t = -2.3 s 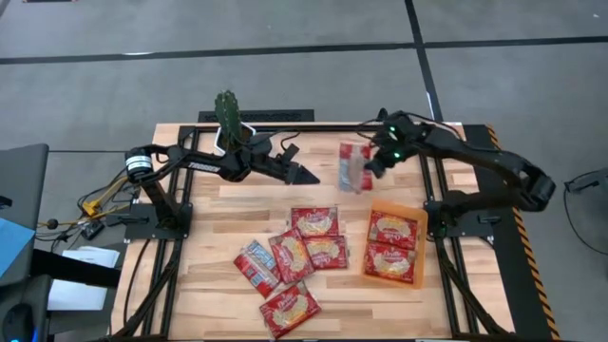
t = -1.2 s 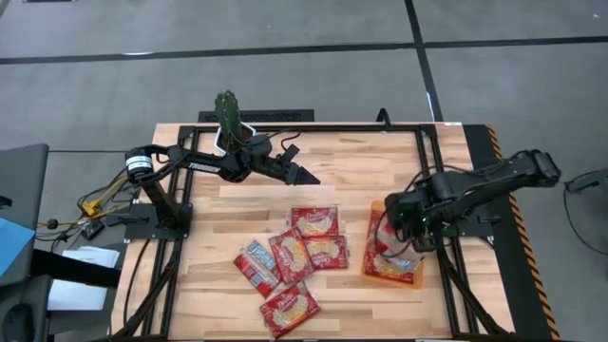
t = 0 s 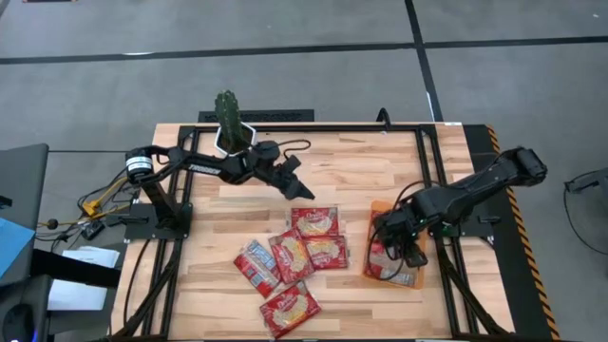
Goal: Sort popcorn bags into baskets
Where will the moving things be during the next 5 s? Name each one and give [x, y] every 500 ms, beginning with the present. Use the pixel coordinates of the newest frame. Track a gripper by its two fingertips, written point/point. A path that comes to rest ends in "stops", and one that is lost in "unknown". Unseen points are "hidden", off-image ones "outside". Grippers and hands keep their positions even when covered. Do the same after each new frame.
red popcorn bag: [314, 221] [314, 221] [314, 221] [314, 221] [314, 221] [315, 205] [312, 192] stops
robot's left gripper: [313, 193]/[315, 196] [311, 210]/[311, 216] [311, 212]/[311, 212] [312, 213]/[312, 213] [311, 214]/[311, 214] [302, 202]/[302, 202] [295, 194]/[295, 194] stops
robot's right gripper: [401, 260]/[395, 246] [387, 234]/[386, 222] [373, 226]/[373, 218] [366, 217]/[366, 210] [362, 212]/[362, 205] [355, 194]/[356, 188] [336, 183]/[341, 179] [323, 186]/[336, 184] [316, 191]/[329, 193] [316, 191]/[322, 192] [317, 189]/[318, 189]

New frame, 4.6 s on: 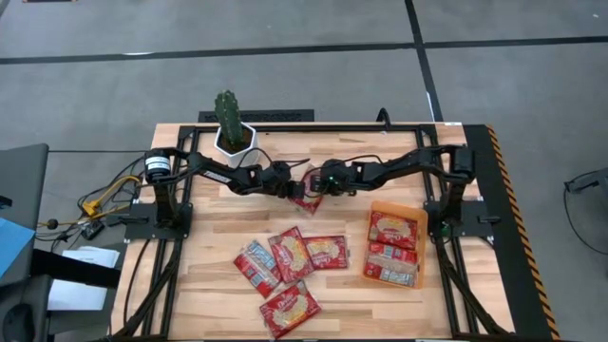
red popcorn bag: [308, 191] [313, 187] [348, 186] [390, 215] [396, 228] stops
robot's left gripper: [296, 196]/[296, 196] [292, 197]/[295, 198] [286, 188]/[290, 192] [285, 187]/[289, 191] [283, 188]/[288, 192] [283, 188]/[287, 192] [283, 209]/[285, 213] [270, 233]/[270, 233] [283, 254]/[283, 254] stops
robot's right gripper: [317, 191]/[320, 191] [320, 184]/[320, 184] [355, 180]/[355, 180] [402, 204]/[402, 204] [396, 216]/[396, 215] [395, 225]/[394, 221] [391, 223]/[387, 210] [351, 219]/[351, 209] [326, 246]/[326, 237] [314, 245]/[319, 236] [297, 234]/[305, 224]

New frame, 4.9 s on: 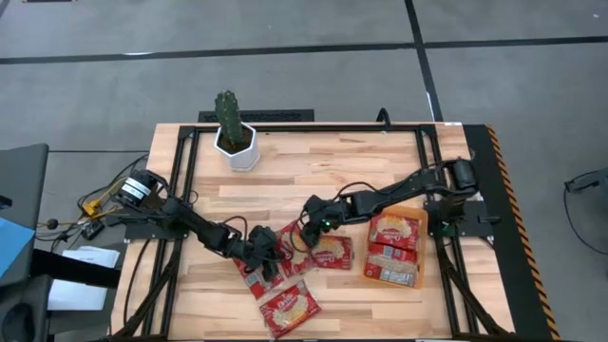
red popcorn bag: [293, 248] [294, 245] [298, 228] [347, 231] [385, 249] [393, 262] stops
robot's left gripper: [280, 255]/[280, 255] [282, 251]/[282, 251] [285, 253]/[286, 255] [272, 242]/[273, 247] [269, 240]/[271, 245] [269, 240]/[271, 245] [269, 240]/[271, 244] [269, 238]/[271, 243] [272, 237]/[274, 242] [282, 243]/[283, 247] [292, 227]/[292, 227]
robot's right gripper: [299, 235]/[307, 225] [295, 246]/[301, 237] [295, 233]/[296, 232] [344, 216]/[344, 216] [389, 255]/[388, 253] [395, 264]/[395, 262] [395, 265]/[394, 261] [398, 259]/[397, 247] [380, 264]/[378, 257] [377, 262]/[376, 255] [366, 254]/[366, 247]

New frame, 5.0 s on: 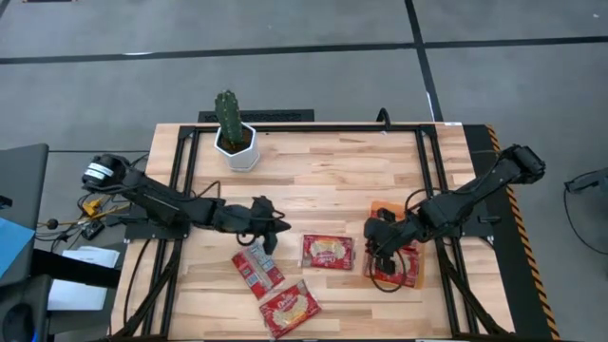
red popcorn bag: [328, 252] [328, 252] [324, 248] [320, 244] [307, 235] [299, 229] [295, 221] [298, 226] stops
robot's left gripper: [292, 227]/[292, 227] [312, 238]/[312, 238] [306, 239]/[306, 239] [292, 230]/[292, 230] [292, 223]/[292, 223] [292, 224]/[292, 224] [278, 221]/[278, 221] [281, 227]/[281, 227] [289, 228]/[289, 228] [303, 214]/[303, 214] [293, 215]/[293, 215]
robot's right gripper: [366, 254]/[366, 247] [359, 255]/[360, 249] [356, 247]/[358, 241] [354, 244]/[356, 238] [343, 245]/[346, 239] [337, 253]/[339, 247] [333, 241]/[336, 237] [322, 223]/[331, 218] [316, 229]/[326, 226] [319, 227]/[327, 224] [323, 231]/[331, 227]

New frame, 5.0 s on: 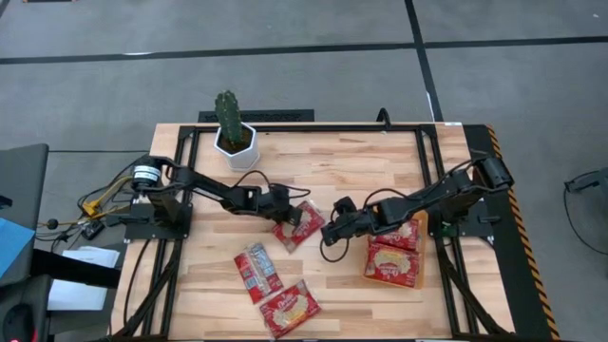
red popcorn bag: [298, 226] [295, 228] [296, 228] [294, 227] [295, 228] [295, 228] [296, 228] [327, 226] [359, 225] [379, 227] [397, 230]
robot's left gripper: [293, 215]/[293, 215] [283, 220]/[283, 220] [285, 220]/[285, 220] [285, 219]/[285, 219] [286, 221]/[286, 221] [286, 221]/[286, 221] [287, 221]/[287, 221] [281, 228]/[281, 228] [277, 223]/[277, 223] stops
robot's right gripper: [323, 231]/[331, 227] [318, 222]/[329, 219] [313, 223]/[324, 221] [302, 227]/[312, 227] [316, 225]/[327, 224] [304, 225]/[314, 225] [307, 222]/[311, 222] [306, 226]/[307, 226] [345, 216]/[345, 216] [402, 207]/[402, 207] [399, 216]/[398, 214]

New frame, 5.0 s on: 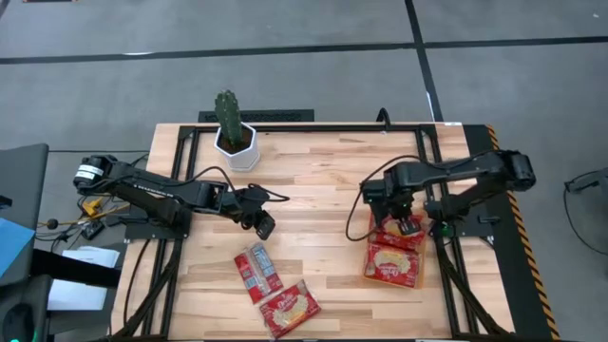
red popcorn bag: [290, 309] [290, 309] [290, 309] [290, 309] [295, 307] [299, 259] [298, 219] [290, 216] [290, 229] [292, 237] [294, 237]
red and blue popcorn bag: [258, 274] [258, 274] [258, 274] [258, 274] [257, 273] [255, 264] [253, 256] [253, 256] [254, 259] stops
robot's left gripper: [276, 221]/[276, 221] [274, 218]/[275, 219] [262, 261]/[262, 266] [268, 304]/[268, 304] [282, 302]/[282, 302] [297, 251]/[297, 251] [299, 216]/[299, 216] [283, 212]/[283, 212] [277, 236]/[277, 236] [293, 229]/[293, 229] [297, 217]/[297, 217]
robot's right gripper: [399, 216]/[398, 214] [395, 222]/[393, 218] [392, 218]/[389, 204] [371, 226]/[371, 215] [363, 229]/[364, 221] [341, 239]/[344, 232] [336, 236]/[342, 231] [316, 236]/[327, 229] [303, 233]/[314, 229] [303, 232]/[314, 227] [316, 241]/[327, 235]

